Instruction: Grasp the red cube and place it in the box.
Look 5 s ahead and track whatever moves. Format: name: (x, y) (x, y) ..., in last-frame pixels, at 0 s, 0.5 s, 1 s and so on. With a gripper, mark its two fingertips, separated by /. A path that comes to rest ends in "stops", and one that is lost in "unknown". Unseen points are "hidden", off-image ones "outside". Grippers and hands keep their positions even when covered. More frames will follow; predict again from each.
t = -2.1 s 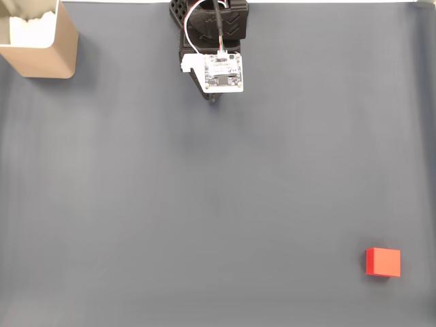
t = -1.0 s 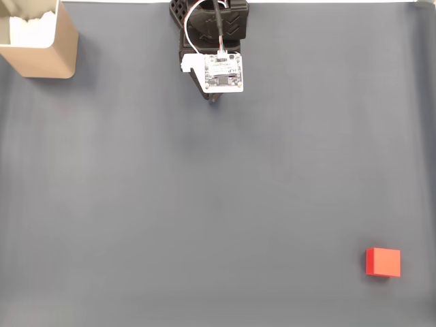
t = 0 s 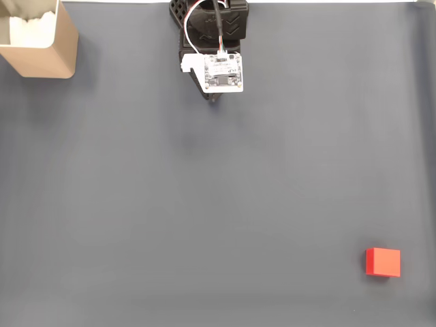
black gripper: (208, 99)/(214, 101) (209, 104)/(215, 106) (210, 109)/(217, 111) (221, 120)/(230, 122) (251, 138)/(260, 138) (283, 155)/(294, 154) (317, 175)/(332, 170) (334, 196)/(357, 186) (342, 211)/(372, 194) (351, 225)/(387, 202) (356, 240)/(397, 212)

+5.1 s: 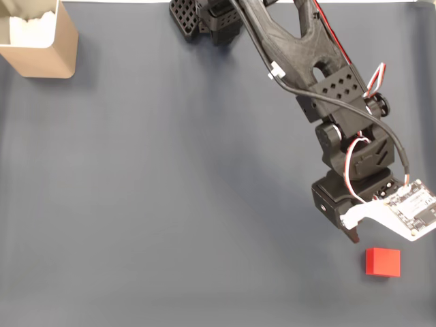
red cube: (383, 262) (383, 262) (383, 262) (383, 262) (383, 262) (383, 262) (385, 262) (390, 260) (395, 258) (399, 255) (401, 254)
black gripper: (356, 242)/(398, 214) (359, 252)/(402, 223) (360, 258)/(403, 229) (362, 262)/(404, 234) (365, 267)/(407, 238) (367, 270)/(409, 241) (371, 269)/(412, 241) (379, 266)/(419, 237) (385, 265)/(423, 236) (391, 264)/(424, 238) (395, 262)/(424, 240)

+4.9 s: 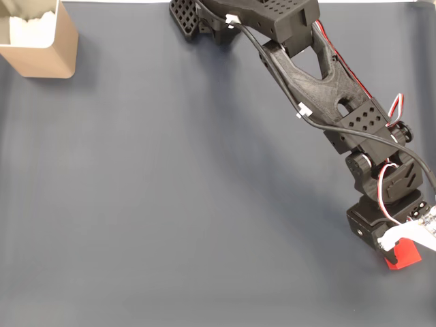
black gripper: (395, 263)/(425, 239) (396, 260)/(419, 243) (397, 258)/(413, 246) (399, 257)/(423, 239) (400, 253)/(429, 224) (367, 246)/(408, 215) (368, 248)/(410, 217) (363, 253)/(407, 223) (358, 258)/(403, 230) (364, 262)/(406, 233) (369, 265)/(409, 236)

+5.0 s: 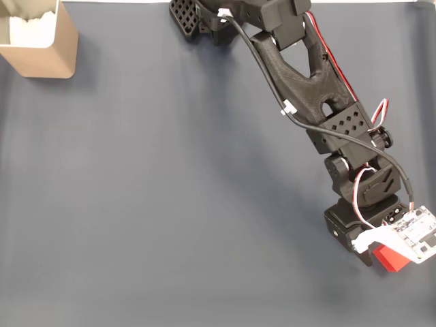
red cube: (394, 254) (394, 254) (395, 254) (395, 254) (396, 254) (396, 254) (394, 255) (393, 253) (384, 247) (338, 240) (250, 227)
black gripper: (369, 265)/(409, 236) (370, 268)/(410, 238) (375, 267)/(413, 237) (379, 265)/(417, 236) (382, 266)/(419, 237) (382, 265)/(417, 239) (379, 262)/(408, 242) (378, 260)/(407, 241) (365, 254)/(398, 236) (317, 243)/(355, 231) (231, 226)/(271, 225)

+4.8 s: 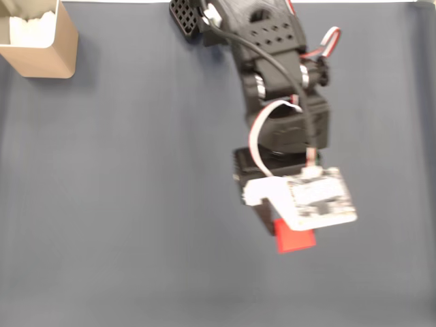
red cube: (294, 234) (185, 217) (91, 164) (43, 99) (30, 64) (18, 30) (11, 12) (11, 5) (12, 3) (35, 38) (35, 38)
black gripper: (274, 234)/(314, 228) (166, 213)/(207, 220) (78, 151)/(114, 177) (37, 84)/(62, 117) (25, 49)/(44, 83) (13, 13)/(26, 49) (8, 1)/(18, 31) (9, 0)/(16, 24) (11, 0)/(18, 22) (11, 0)/(20, 49) (12, 0)/(23, 52)

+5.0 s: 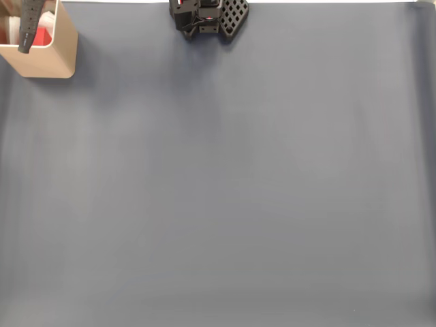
black gripper: (12, 0)/(23, 52) (12, 0)/(20, 44) (24, 25)/(28, 33) (54, 114)/(61, 121) (146, 158)/(156, 163) (196, 144)/(204, 146) (204, 129)/(212, 131) (204, 125)/(212, 127) (204, 110)/(211, 112) (204, 101)/(210, 103) (204, 99)/(210, 101)

